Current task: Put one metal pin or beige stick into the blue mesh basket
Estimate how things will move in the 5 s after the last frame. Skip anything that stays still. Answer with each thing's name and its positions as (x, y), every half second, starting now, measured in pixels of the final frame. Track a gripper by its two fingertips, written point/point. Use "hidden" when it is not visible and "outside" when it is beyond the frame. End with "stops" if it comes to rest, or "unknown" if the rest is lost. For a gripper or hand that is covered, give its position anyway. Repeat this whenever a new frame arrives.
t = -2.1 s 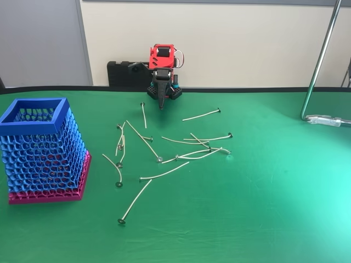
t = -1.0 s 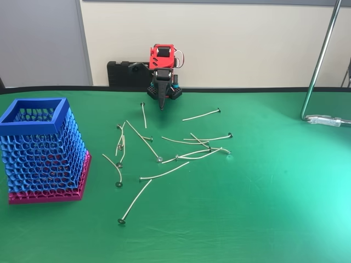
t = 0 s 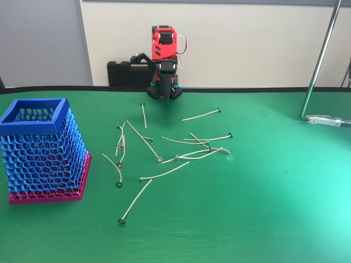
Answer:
gripper: (167, 103)/(167, 103) (162, 106)/(162, 106) (151, 114)/(151, 114) (145, 125)/(145, 125) (152, 139)/(152, 139) (151, 150)/(154, 152) (155, 156)/(159, 158) (156, 158)/(160, 160) (157, 159)/(160, 162) (157, 159)/(157, 159) (157, 156)/(157, 156)

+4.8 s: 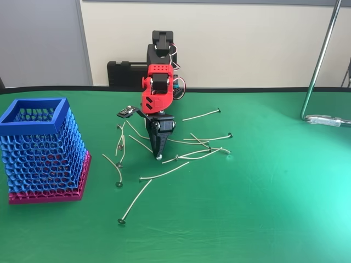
beige stick with metal disc: (145, 147) (140, 133) (118, 99) (74, 57) (49, 48) (30, 46) (29, 68) (37, 82) (34, 92) (34, 99) hidden
gripper: (157, 159)/(157, 159) (152, 142)/(152, 142) (127, 102)/(127, 102) (81, 55)/(81, 55) (42, 24)/(42, 24) (31, 20)/(31, 20) (29, 43)/(29, 43) (40, 55)/(40, 55) (27, 68)/(27, 68) (29, 88)/(28, 83) (30, 86)/(24, 48)

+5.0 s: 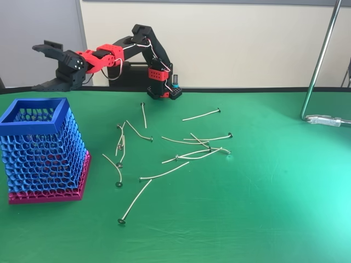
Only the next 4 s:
gripper: (30, 86)/(24, 48) (39, 57)/(33, 22) (94, 52)/(94, 49) (143, 69)/(143, 69) (158, 82)/(158, 82) (161, 97)/(161, 97) (161, 103)/(161, 103) (162, 110)/(162, 110) (162, 110)/(162, 110)

